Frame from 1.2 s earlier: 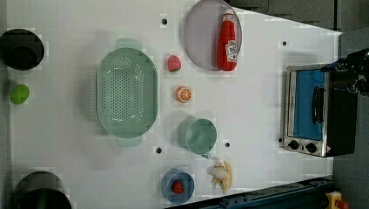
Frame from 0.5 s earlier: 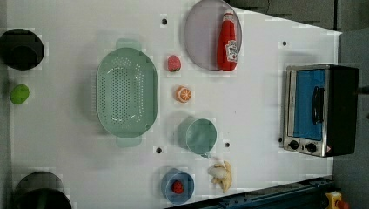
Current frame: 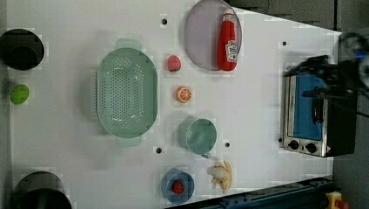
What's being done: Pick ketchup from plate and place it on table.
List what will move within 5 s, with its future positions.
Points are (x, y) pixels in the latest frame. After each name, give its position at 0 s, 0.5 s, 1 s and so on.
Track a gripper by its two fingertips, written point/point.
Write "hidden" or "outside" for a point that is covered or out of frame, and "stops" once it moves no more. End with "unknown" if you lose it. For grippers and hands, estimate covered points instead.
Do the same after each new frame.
red ketchup bottle: (227, 42) (227, 42) (227, 42) (229, 40) (230, 37) (231, 35) (236, 34) (259, 38) (322, 37) (323, 71) (288, 89)
black robot gripper: (284, 75)/(302, 95) (249, 72)/(268, 82) (235, 61)/(253, 68) (227, 52)/(242, 55) (220, 47)/(232, 49) (216, 45)/(227, 47) (224, 44)/(234, 46) (245, 48)/(258, 50) (303, 45)/(319, 47) (306, 79)/(320, 79) (273, 97)/(287, 98)

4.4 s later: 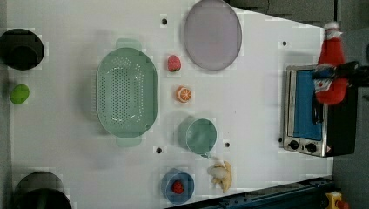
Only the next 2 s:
red ketchup bottle: (330, 68) (295, 86) (269, 98) (257, 102) (244, 106)
black robot gripper: (313, 75)/(326, 75) (279, 93)/(293, 95) (258, 103)/(273, 107) (256, 102)/(271, 108) (253, 101)/(270, 109)

